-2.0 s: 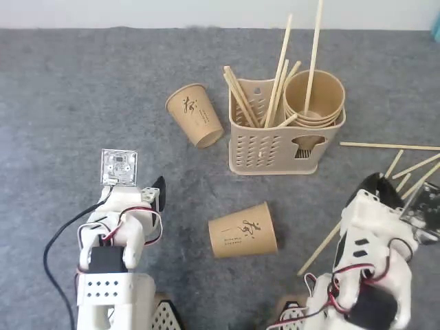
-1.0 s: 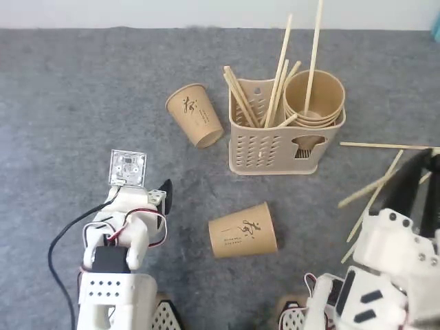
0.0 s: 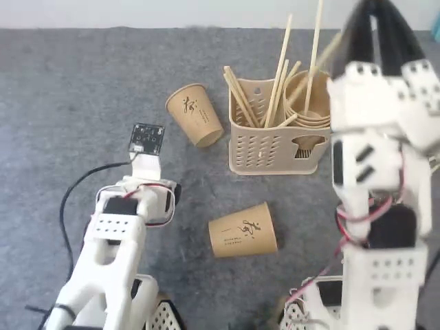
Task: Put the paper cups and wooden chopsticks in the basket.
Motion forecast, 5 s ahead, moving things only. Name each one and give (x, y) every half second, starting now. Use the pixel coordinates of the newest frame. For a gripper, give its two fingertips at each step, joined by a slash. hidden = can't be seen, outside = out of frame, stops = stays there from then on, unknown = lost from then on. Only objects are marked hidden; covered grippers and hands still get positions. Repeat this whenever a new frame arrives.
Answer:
paper cup: (243, 232) (243, 232) (243, 232) (243, 232) (243, 232) (229, 236) (200, 247) (181, 252) (171, 252) (163, 250) (159, 244)
wooden chopstick: (330, 52) (293, 70) (262, 95) (251, 107) stops
left gripper: (157, 186)/(179, 186) (157, 186)/(179, 186) (157, 186)/(179, 186) (157, 187)/(180, 188) (138, 182)/(160, 181) (123, 173)/(145, 170) (103, 172)/(122, 165) (80, 174)/(98, 164) (66, 176)/(82, 165) (50, 179)/(65, 168) (36, 186)/(49, 173)
right gripper: (367, 0)/(378, 0) (321, 0)/(345, 0) (330, 60)/(361, 65) (370, 166)/(398, 175) (326, 219)/(349, 222) (263, 230)/(283, 222) (223, 242)/(239, 227) (196, 245)/(210, 228) (178, 242)/(192, 224) (163, 239)/(177, 221) (162, 237)/(176, 218)

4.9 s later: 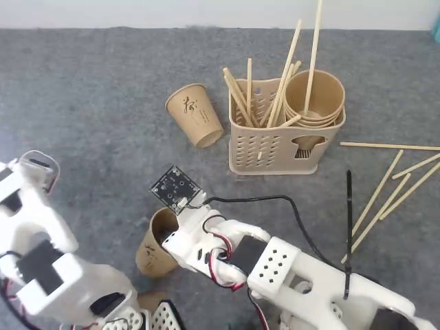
paper cup: (160, 244) (154, 246) (147, 247) (140, 249) (159, 215) (177, 180) (252, 120) (340, 53) (388, 118) (426, 217) (438, 246)
left gripper: (36, 186)/(49, 173) (35, 186)/(49, 174) (35, 187)/(49, 174) (34, 187)/(48, 175) (38, 184)/(53, 172) (42, 181)/(57, 168) (59, 177)/(75, 165) (79, 173)/(96, 162) (85, 171)/(103, 160) (87, 169)/(107, 159) (111, 167)/(131, 163)
right gripper: (162, 238)/(176, 219) (159, 233)/(174, 215) (156, 229)/(171, 212) (153, 224)/(169, 209) (174, 196)/(187, 185) (196, 167)/(204, 161) (272, 117)/(280, 113) (362, 61)/(371, 58) outside outside outside

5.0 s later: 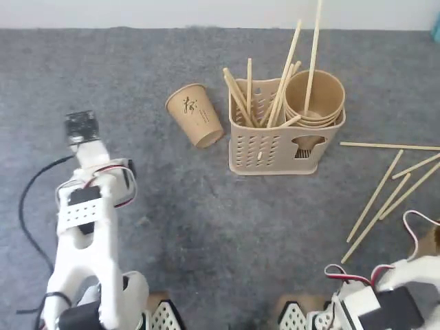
paper cup: (195, 115) (195, 115) (195, 115) (199, 122) (204, 131) (208, 151) (215, 169) (219, 173) stops
left gripper: (111, 167)/(131, 163) (121, 136)/(141, 132) (131, 105)/(151, 100) (156, 97)/(175, 95) (170, 102)/(189, 102) (184, 127)/(202, 128) (192, 162)/(212, 166) (177, 169)/(199, 172) (152, 158)/(176, 156) (127, 147)/(152, 141) (122, 145)/(148, 138)
right gripper: outside outside outside outside outside outside outside outside outside (322, 31)/(347, 43) (318, 25)/(338, 34)

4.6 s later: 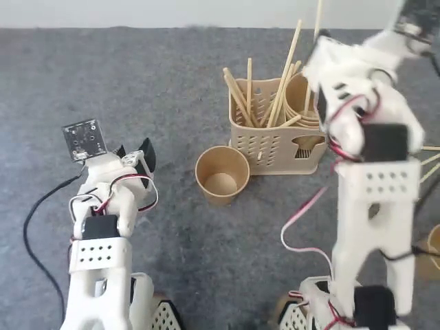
wooden chopstick: (313, 56) (311, 54) (308, 53) (305, 36) (296, 16) (277, 65) (272, 63) (265, 80) (255, 118) (245, 115) (245, 115)
left gripper: (122, 145)/(148, 138) (122, 145)/(148, 138) (122, 145)/(148, 138) (122, 145)/(148, 138) (122, 144)/(148, 138) (122, 144)/(148, 138) (122, 144)/(148, 138) (122, 144)/(148, 138) (126, 145)/(151, 139) (146, 154)/(172, 153) (172, 160)/(190, 160)
right gripper: (322, 31)/(347, 43) (318, 24)/(336, 32) (313, 16)/(325, 20) (311, 8)/(319, 9) (308, 2)/(317, 2) (287, 8)/(295, 11) (281, 4)/(290, 6) (281, 7)/(296, 7) (289, 30)/(332, 32) (346, 152)/(373, 152) (378, 195)/(397, 198)

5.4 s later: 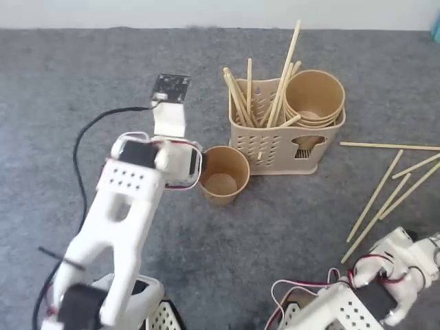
paper cup: (222, 175) (212, 172) (203, 168) (208, 126) (258, 76) (319, 72) (320, 87) (316, 95) stops
left gripper: (192, 165)/(205, 166) (186, 165)/(195, 165) (180, 164)/(186, 165) (179, 121)/(185, 122) (217, 67)/(224, 68) (286, 62)/(294, 65) (294, 67)/(315, 73) (203, 84)/(233, 88) (144, 127)/(174, 129) (152, 158)/(179, 159) (165, 168)/(189, 168)
right gripper: (404, 230)/(415, 235) (402, 229)/(413, 234) (400, 228)/(410, 234) (397, 228)/(406, 233) (392, 225)/(401, 230) (392, 225)/(401, 230) (392, 225)/(401, 230) (390, 210)/(399, 214) (404, 187)/(412, 190) outside outside

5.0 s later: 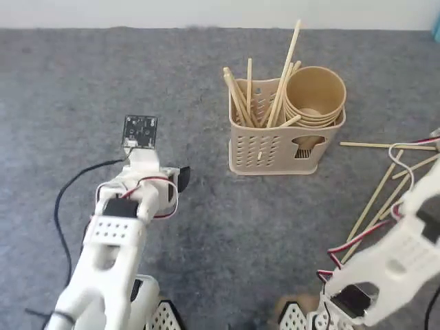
wooden chopstick: (394, 146) (398, 153) (403, 159) (406, 165) (406, 165) (408, 166) (411, 168) hidden (437, 131) (386, 109) (321, 82)
wooden chopstick: (418, 184) (416, 180) (413, 176) (410, 176) (410, 175) (412, 179) (415, 187) stops
right gripper: outside outside outside outside (417, 150)/(437, 159) (416, 152)/(434, 161) (415, 155)/(428, 162) outside outside outside outside

